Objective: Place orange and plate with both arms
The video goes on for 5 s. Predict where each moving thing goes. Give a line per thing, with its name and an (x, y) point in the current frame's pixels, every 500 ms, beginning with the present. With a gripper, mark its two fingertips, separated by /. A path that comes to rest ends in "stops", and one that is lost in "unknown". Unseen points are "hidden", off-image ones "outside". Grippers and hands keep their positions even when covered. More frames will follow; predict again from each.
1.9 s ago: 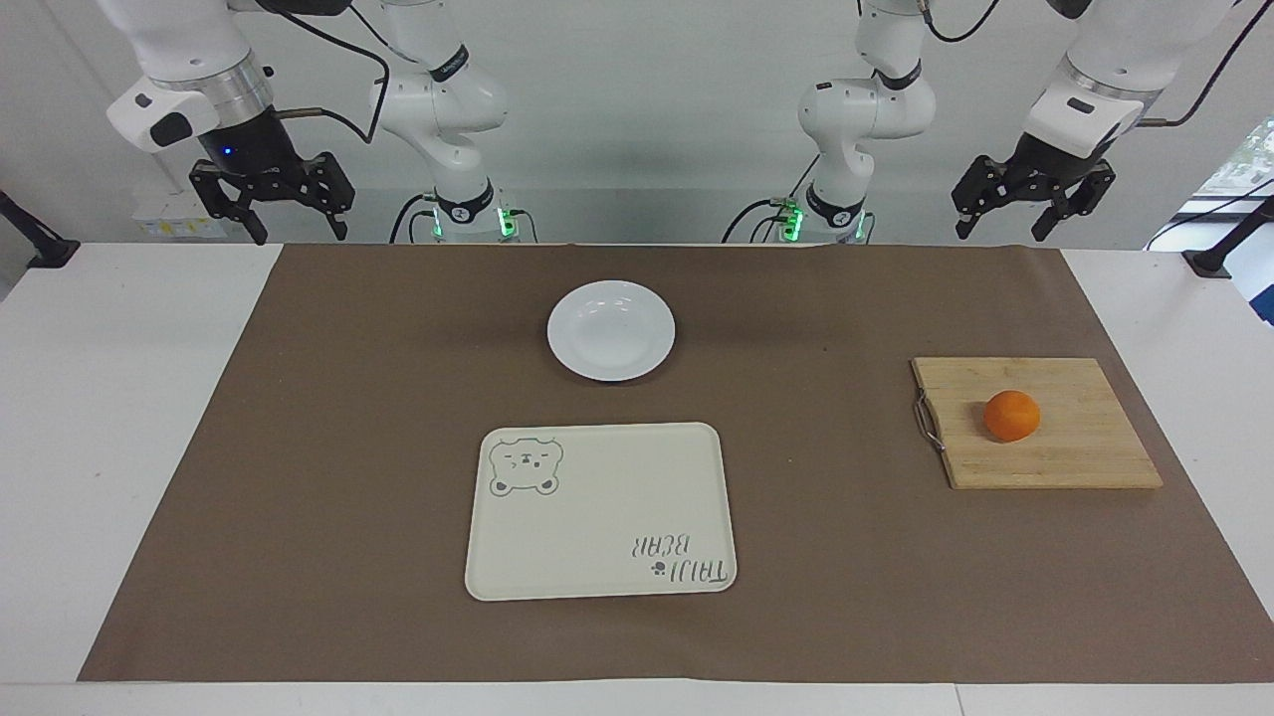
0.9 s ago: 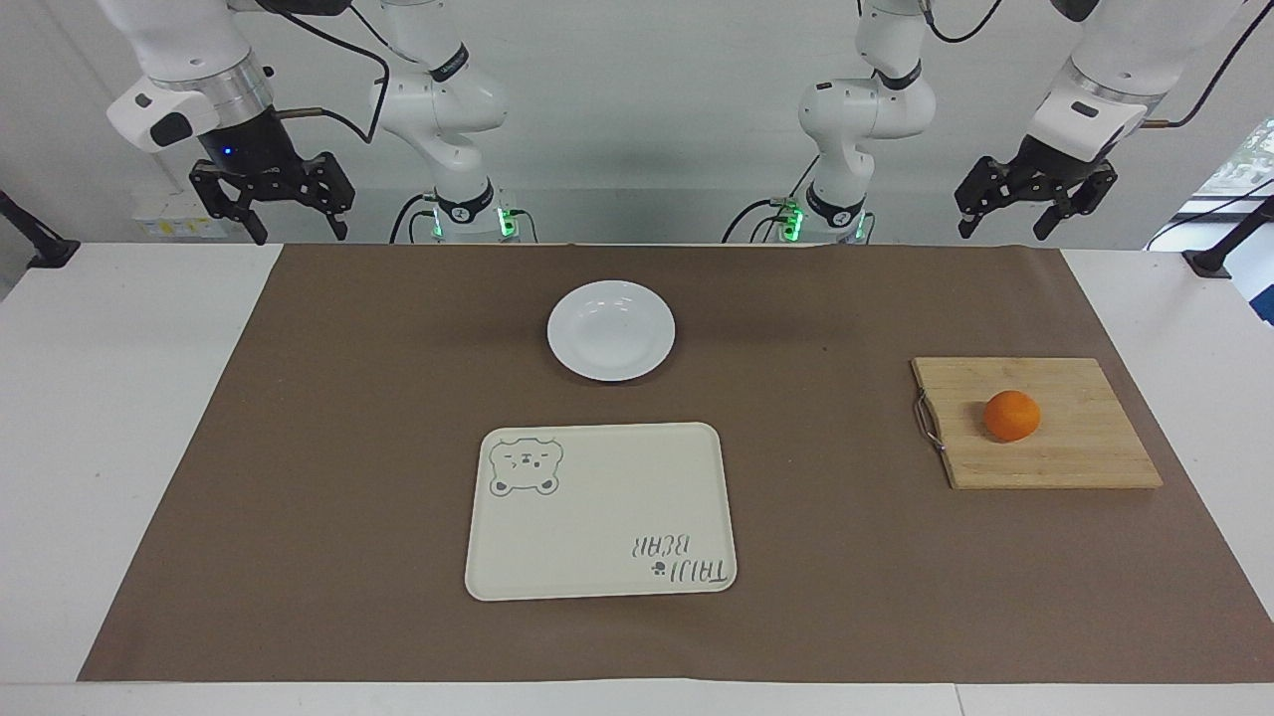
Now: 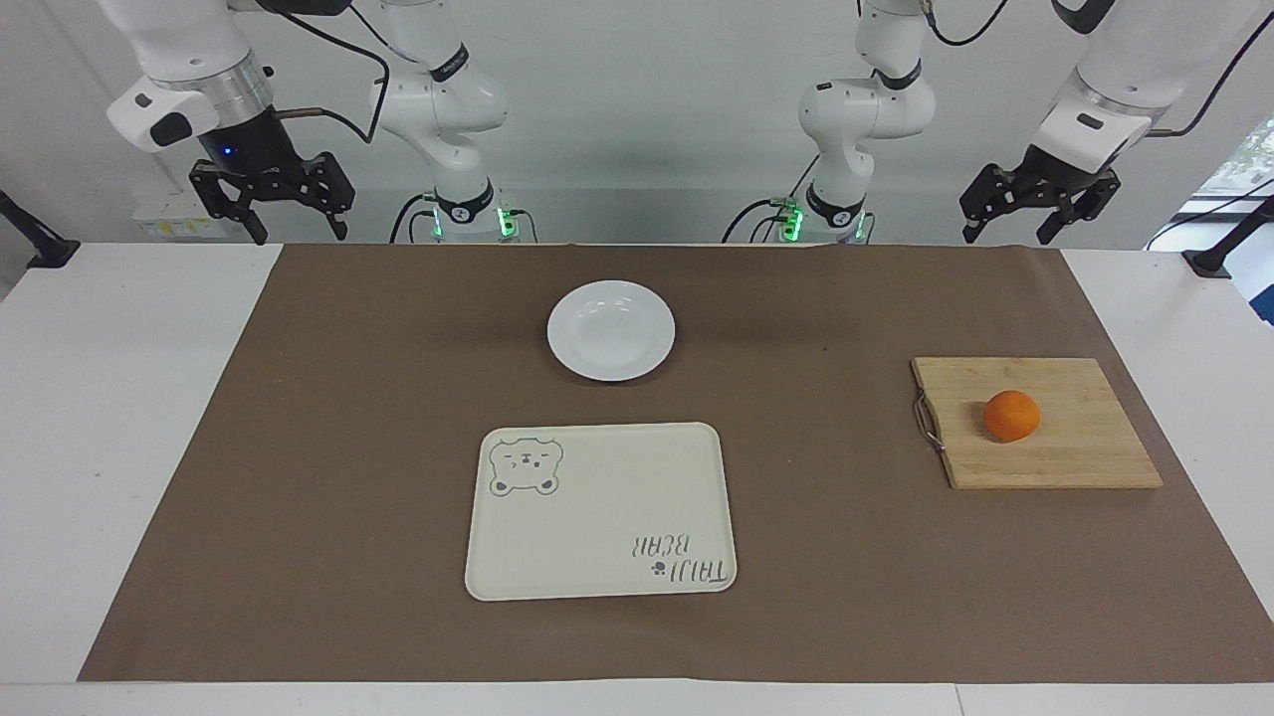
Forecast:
orange: (1011, 416) (1011, 416) (1011, 416) (1011, 416) (1011, 416) (1011, 416) (1023, 413) (1048, 393) (1065, 344) (1007, 313) (942, 303)
robot's left gripper: (970, 239)/(1039, 239) (994, 269)/(1063, 275) (1010, 305)/(1077, 317) (1024, 356)/(1086, 367) (1005, 394)/(1063, 403) (981, 410)/(1036, 417) (991, 414)/(1035, 420) (1027, 382)/(1074, 386) (1036, 328)/(1088, 330) (963, 308)/(1015, 308) (838, 291)/(890, 289)

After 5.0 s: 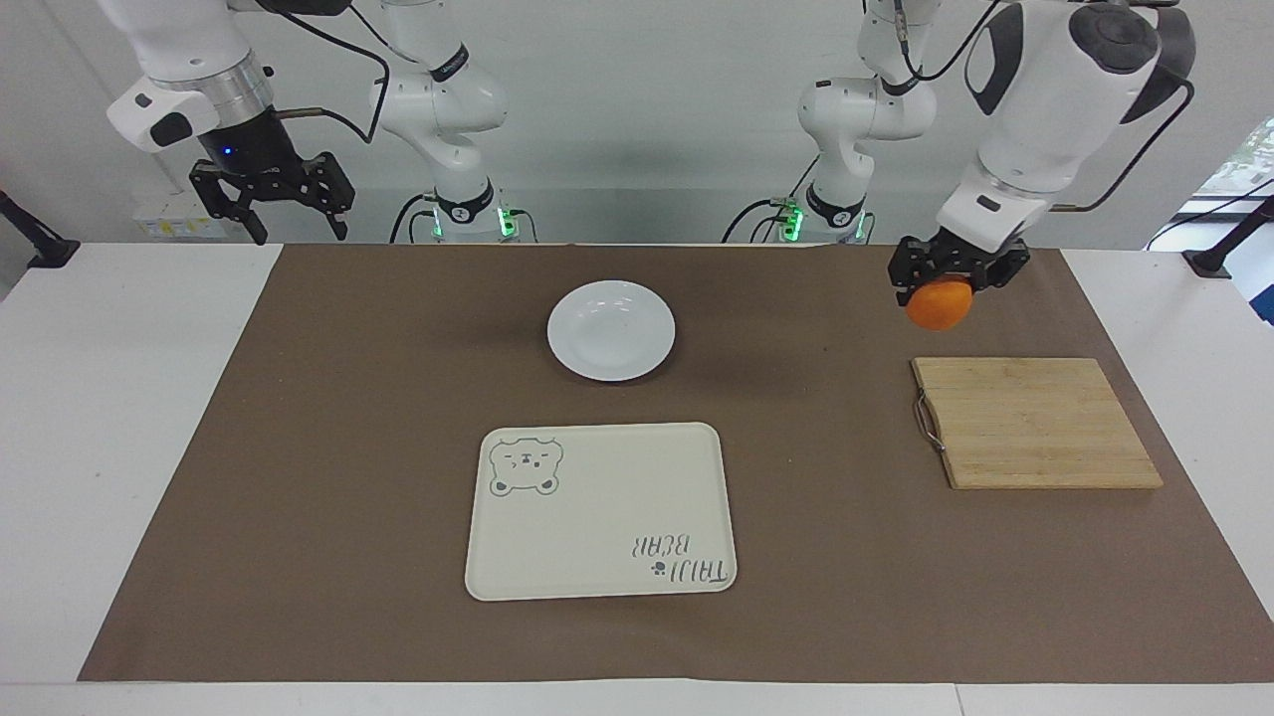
orange: (940, 302) (783, 274) (705, 288) (641, 308) (622, 318) (611, 322) stops
robot's left gripper: (832, 289)/(884, 287) (744, 276)/(793, 274) (667, 298)/(712, 297) (613, 316)/(653, 315) (593, 329)/(630, 329) (619, 325)/(672, 322) (719, 370)/(777, 370) (853, 376)/(915, 379) (933, 319)/(1000, 325) (946, 285)/(1014, 292) (949, 288)/(1016, 292)
robot's right gripper: (266, 240)/(340, 236) (266, 240)/(340, 236) (266, 240)/(340, 236) (266, 240)/(340, 236) (266, 240)/(340, 236) (266, 240)/(340, 236) (266, 240)/(340, 236) (258, 239)/(332, 236) (349, 293)/(418, 278) (469, 350)/(524, 330) (532, 364)/(575, 343)

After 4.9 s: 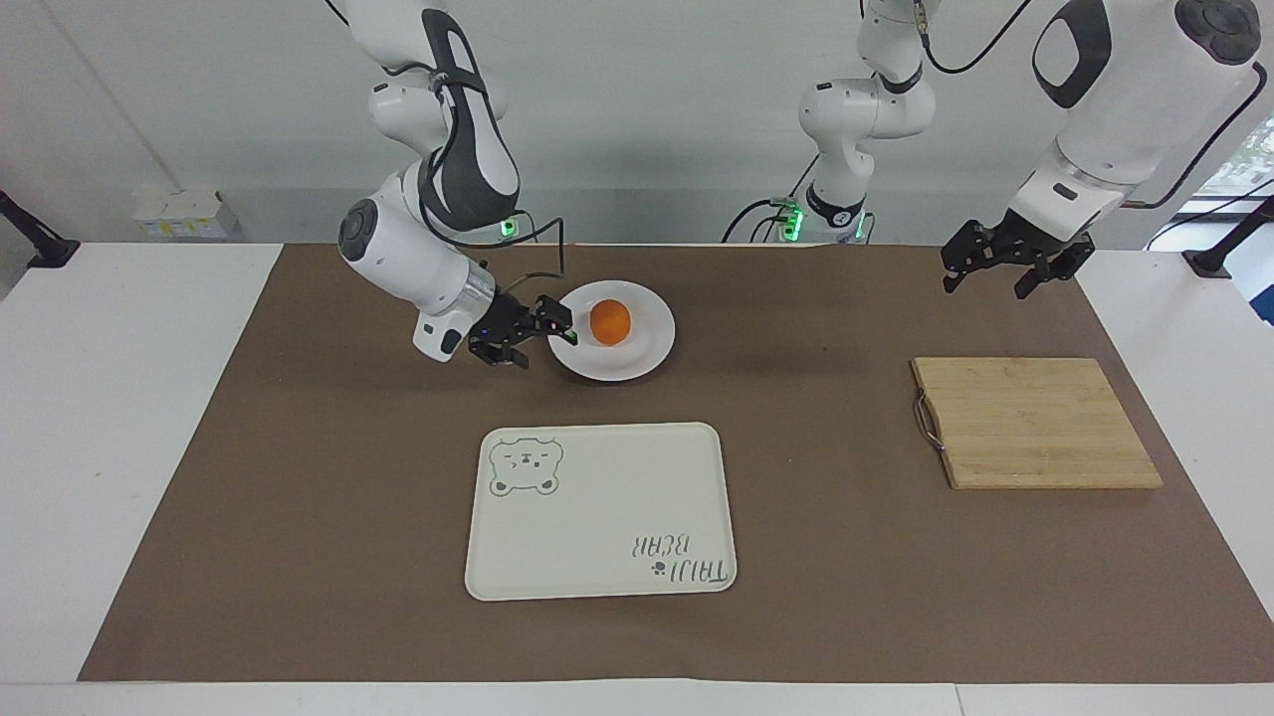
orange: (611, 322) (611, 322) (611, 322) (611, 322) (615, 321) (620, 332) (633, 340) (640, 358) (628, 377) (657, 445) (665, 489)
white plate: (611, 330) (611, 330) (611, 330) (611, 330) (615, 330) (615, 333) (614, 346) (609, 369) (607, 405) (618, 454) (627, 480)
robot's right gripper: (526, 363)/(571, 342) (540, 363)/(578, 342) (542, 351)/(576, 332) (544, 347)/(578, 330) (562, 343)/(572, 338) (568, 341)/(571, 339) (561, 354)/(564, 352) (558, 374)/(561, 372) (550, 408)/(553, 406) (561, 454)/(563, 453) (570, 490)/(573, 489)

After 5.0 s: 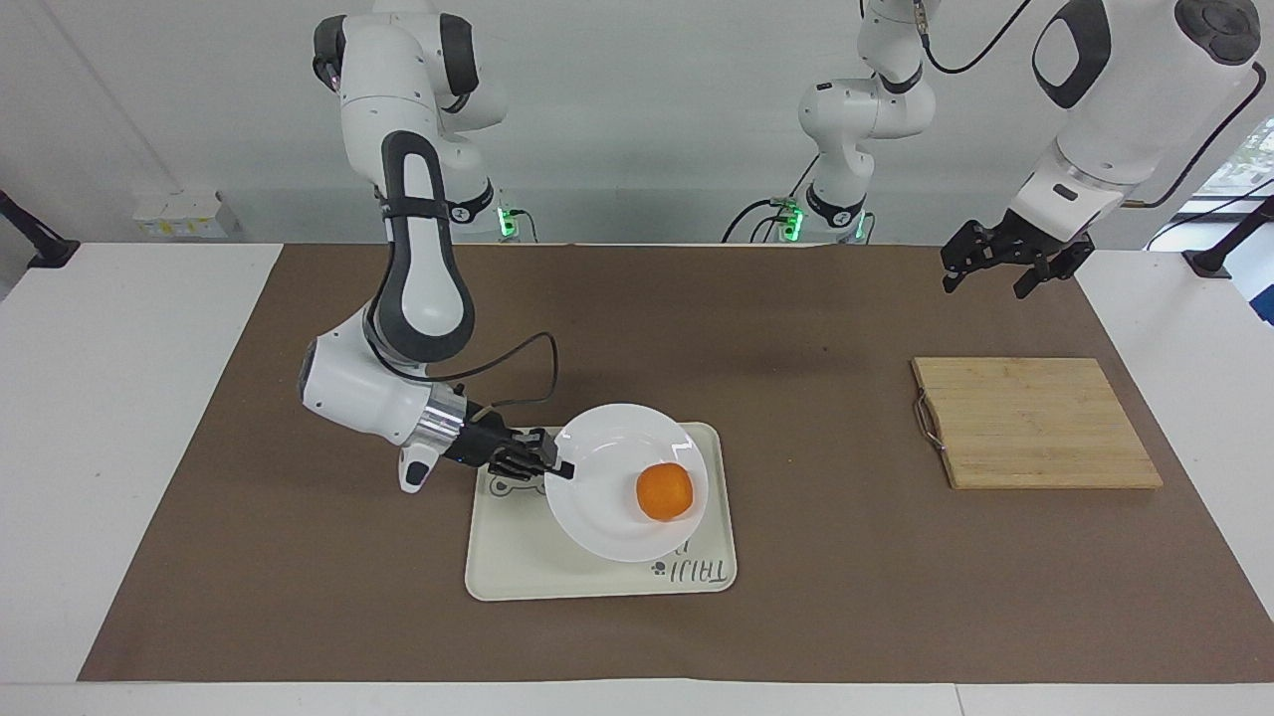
orange: (665, 491) (653, 525) (629, 521) stops
robot's right gripper: (570, 491)/(573, 490) (564, 497)/(567, 496) (560, 496)/(563, 495) (535, 501)/(563, 494) (468, 497)/(520, 486) (363, 443)/(429, 434) (293, 369)/(364, 366) (288, 303)/(360, 304) (283, 252)/(356, 254) (290, 260)/(364, 260) (305, 268)/(377, 267)

